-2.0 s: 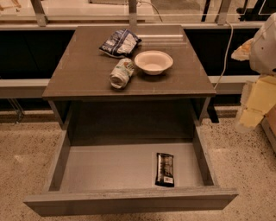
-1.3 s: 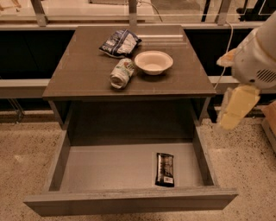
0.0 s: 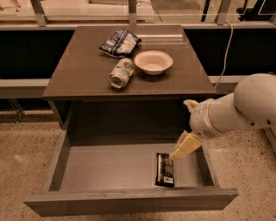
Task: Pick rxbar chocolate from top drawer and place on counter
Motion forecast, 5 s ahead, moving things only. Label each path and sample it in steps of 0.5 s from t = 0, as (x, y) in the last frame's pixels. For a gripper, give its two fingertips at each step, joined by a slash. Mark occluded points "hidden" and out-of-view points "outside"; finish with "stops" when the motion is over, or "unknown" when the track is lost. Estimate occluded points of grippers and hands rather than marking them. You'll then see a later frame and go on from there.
yellow-fingered robot gripper: (172, 158)/(184, 102) (169, 159)/(182, 105) (167, 167)/(179, 117) (166, 176)/(175, 128) (164, 182)/(168, 133) (164, 186)/(164, 138) (166, 189)/(166, 144) (167, 188)/(167, 147) (169, 188)/(168, 148) (167, 185)/(168, 149) (164, 177)/(167, 153)

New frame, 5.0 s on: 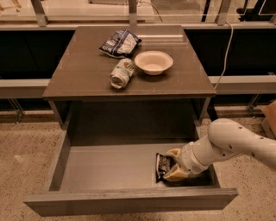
black rxbar chocolate bar: (164, 167) (166, 160) (169, 138) (171, 125) (172, 116) (174, 110) (178, 101) (182, 89) (182, 84) (186, 83) (191, 82)
yellow-fingered robot gripper: (164, 177)/(167, 153) (167, 170)/(169, 146) (170, 149)/(170, 126) (172, 137)/(172, 113) (173, 128)/(173, 104) (174, 123)/(175, 99) (179, 114)/(180, 89) (182, 101)/(183, 77) (182, 97)/(184, 72) (185, 95)/(187, 71) (190, 92)/(193, 71)

